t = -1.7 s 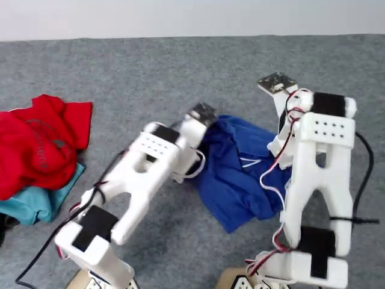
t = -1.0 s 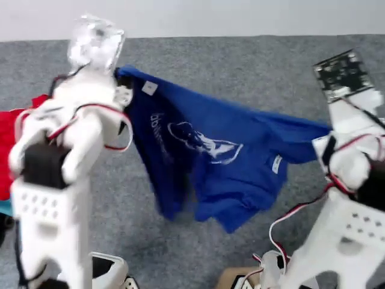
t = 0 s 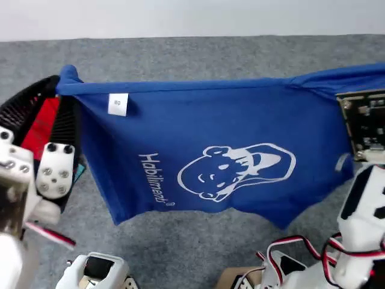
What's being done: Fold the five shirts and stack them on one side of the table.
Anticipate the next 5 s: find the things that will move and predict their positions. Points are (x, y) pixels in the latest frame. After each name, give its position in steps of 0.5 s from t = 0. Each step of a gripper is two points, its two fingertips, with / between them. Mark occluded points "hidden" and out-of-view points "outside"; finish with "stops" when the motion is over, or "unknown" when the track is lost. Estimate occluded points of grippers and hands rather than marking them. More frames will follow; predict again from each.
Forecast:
blue T-shirt: (220, 138) (205, 151) (207, 167) (238, 156) (263, 161) (260, 166) stops
left gripper: (58, 79)/(65, 90) (10, 99)/(18, 106) (24, 101)/(36, 109) (75, 89)/(83, 92) (114, 96)/(122, 99) (158, 111)/(172, 119) (205, 126)/(218, 137) (227, 134)/(238, 146) (233, 138)/(242, 151) (239, 143)/(246, 153) (240, 145)/(243, 149)
right gripper: (384, 78)/(384, 81) (384, 108)/(384, 112) (381, 117)/(384, 119) (370, 92)/(376, 92) (358, 86)/(362, 86) (344, 99)/(348, 98) (337, 106)/(341, 105) stops

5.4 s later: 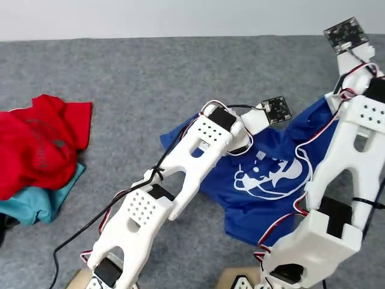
blue T-shirt: (259, 167) (259, 166) (248, 140) (215, 126) (190, 148) (203, 162) (206, 172) (203, 188) (210, 157) stops
left gripper: (241, 142)/(244, 146) (237, 123)/(241, 126) (178, 39)/(183, 41) (70, 25)/(79, 32) (7, 48)/(9, 56) (7, 100)/(13, 108) (7, 131)/(14, 139) (12, 136)/(18, 144) (65, 91)/(72, 98) (96, 81)/(102, 85) (109, 89)/(114, 93)
right gripper: (336, 107)/(340, 106) (339, 102)/(343, 101) (368, 82)/(373, 81) (380, 92)/(382, 94) (384, 105)/(384, 108) (384, 118)/(384, 119) (384, 128)/(384, 129) (383, 137)/(384, 138) (365, 91)/(372, 89) (322, 78)/(327, 76) (307, 84)/(311, 82)

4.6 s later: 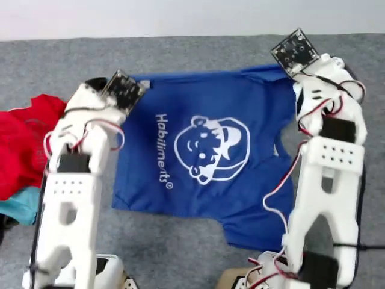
blue T-shirt: (209, 151) (211, 155) (212, 160) (214, 165) (217, 170) (217, 174) stops
left gripper: (102, 79)/(108, 83) (111, 92)/(116, 95) (119, 104)/(123, 107) (126, 117)/(129, 120) (125, 136)/(128, 139) (123, 138)/(126, 141) (123, 148)/(126, 151) (117, 147)/(121, 154) (110, 144)/(115, 156) (105, 130)/(116, 138) (110, 137)/(123, 141)
right gripper: (313, 75)/(318, 73) (305, 86)/(309, 84) (297, 97)/(301, 95) (291, 112)/(295, 110) (291, 146)/(295, 144) (279, 204)/(283, 202) (275, 215)/(279, 213) (276, 209)/(282, 205) (278, 198)/(288, 193) (278, 164)/(290, 160) (269, 149)/(282, 147)

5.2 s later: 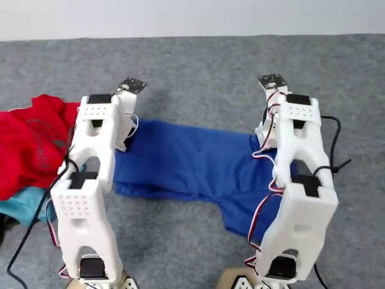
left gripper: (114, 144)/(127, 148) (115, 143)/(129, 146) (113, 132)/(126, 136) (127, 155)/(138, 162) (136, 171)/(146, 179) (148, 171)/(159, 180) (195, 187)/(201, 200) (238, 217)/(240, 233) (251, 226)/(252, 242) (259, 226)/(259, 236) (263, 218)/(264, 222)
right gripper: (263, 148)/(276, 146) (283, 140)/(294, 140) (282, 131)/(294, 131) (286, 141)/(298, 142) (295, 148)/(307, 150) (308, 141)/(320, 144) (326, 141)/(339, 141) (333, 150)/(347, 150) stops

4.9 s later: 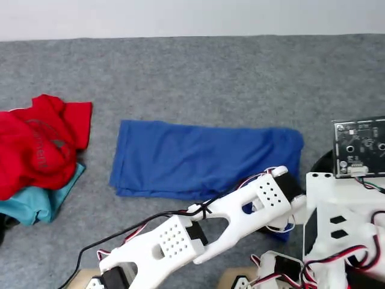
blue T-shirt: (217, 170) (211, 165) (206, 161) (206, 159) (207, 161) (210, 166) (210, 166) (208, 164) stops
left gripper: (265, 225)/(265, 229) (259, 190)/(260, 194) (254, 165)/(255, 169) (250, 159)/(253, 163) (253, 172)/(255, 177) (263, 212)/(264, 217) (261, 210)/(262, 215) (250, 181)/(252, 185) (241, 158)/(245, 164) (233, 144)/(239, 154) (208, 131)/(219, 143)
right gripper: (334, 152)/(348, 152) (333, 152)/(346, 152) (332, 153)/(345, 153) (332, 153)/(345, 153) (332, 153)/(345, 153) (332, 154)/(345, 154) (329, 158)/(343, 158) (325, 164)/(338, 164) (322, 167)/(336, 167) (322, 167)/(335, 167) (313, 173)/(326, 173)

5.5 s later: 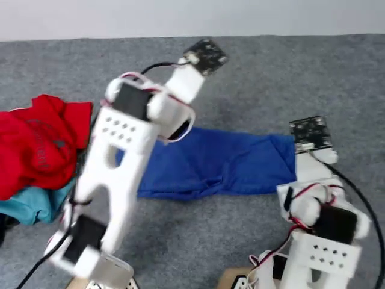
left gripper: (161, 125)/(178, 136) (115, 152)/(132, 159) (84, 167)/(101, 172) (78, 167)/(96, 172) stops
right gripper: (294, 188)/(304, 185) (263, 183)/(271, 180) (240, 184)/(247, 182) (232, 182)/(238, 180) (226, 179)/(232, 176) (234, 177)/(240, 175) (260, 176)/(266, 174) (276, 174)/(282, 174) (282, 170)/(289, 169) (288, 178)/(294, 178) (292, 169)/(298, 169)

